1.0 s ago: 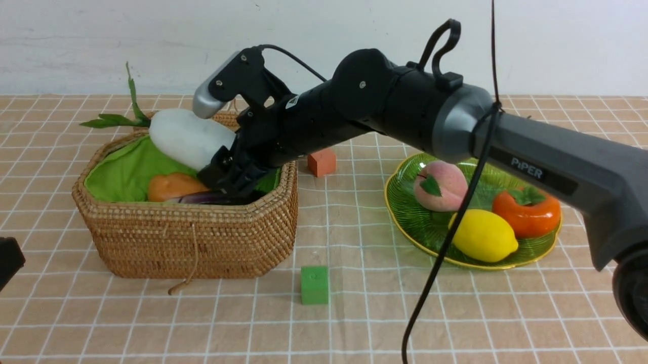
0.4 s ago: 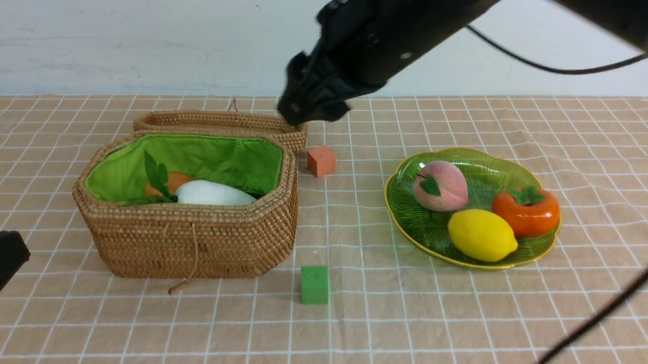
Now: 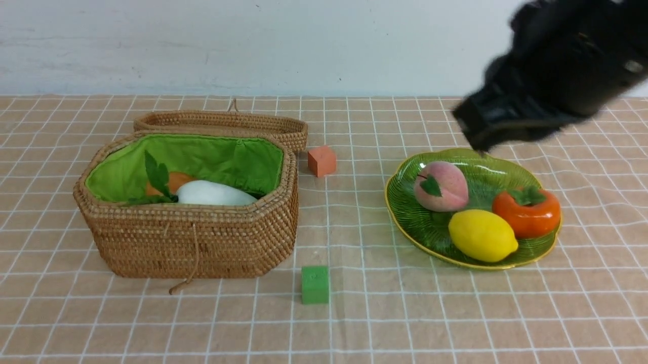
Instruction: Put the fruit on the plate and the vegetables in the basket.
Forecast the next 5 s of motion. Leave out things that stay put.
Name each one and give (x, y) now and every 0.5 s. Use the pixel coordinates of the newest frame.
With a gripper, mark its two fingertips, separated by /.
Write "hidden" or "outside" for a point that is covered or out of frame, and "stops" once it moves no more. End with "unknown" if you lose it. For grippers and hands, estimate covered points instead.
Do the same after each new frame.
robot's right gripper: (471, 137)/(471, 137) outside outside outside outside stops

